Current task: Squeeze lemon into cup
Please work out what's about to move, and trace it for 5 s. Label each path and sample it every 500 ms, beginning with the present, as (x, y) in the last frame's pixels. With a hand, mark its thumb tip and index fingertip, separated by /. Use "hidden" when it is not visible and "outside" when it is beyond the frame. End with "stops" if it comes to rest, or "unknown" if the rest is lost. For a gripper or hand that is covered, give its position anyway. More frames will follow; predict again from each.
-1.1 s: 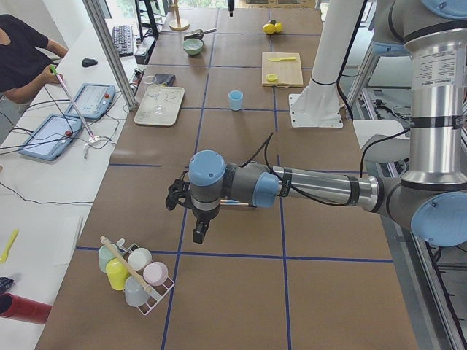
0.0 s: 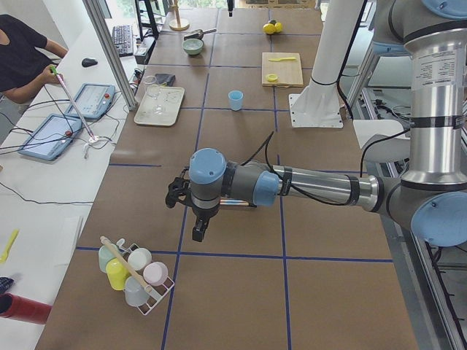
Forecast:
light blue cup: (236, 100) (236, 100) (236, 100) (236, 100) (236, 100) (236, 100) (236, 100) (229, 92) (217, 76) (179, 65) (174, 64)
reacher grabber with green handle: (75, 109) (75, 109) (75, 109) (72, 90) (64, 48) (88, 43) (144, 73) (165, 82) (154, 71) (110, 58) (106, 59)
human hand holding the reacher: (56, 71)/(61, 77) (56, 71)/(61, 77) (56, 71)/(61, 77) (55, 69)/(60, 75) (52, 64)/(58, 70) (66, 63)/(72, 69) (96, 66)/(101, 73) (106, 67)/(110, 74) (97, 65)/(101, 71) (50, 44)/(57, 51) (46, 47)/(53, 53)

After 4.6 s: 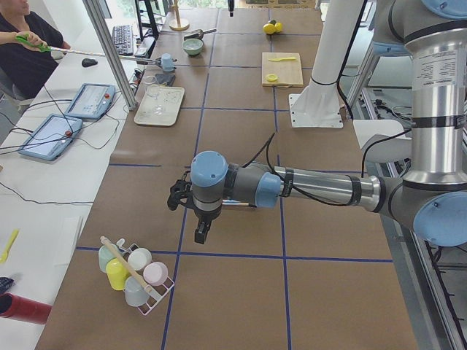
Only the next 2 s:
light blue cup: (167, 62) (177, 65) (190, 71) (211, 84) (232, 98)
reacher grabber with green handle: (95, 54) (111, 60) (127, 66) (142, 68) (157, 71)
human hand holding the reacher: (34, 36)/(42, 44) (51, 51)/(57, 57) (67, 62)/(72, 67) (82, 62)/(86, 68) (96, 63)/(100, 69)

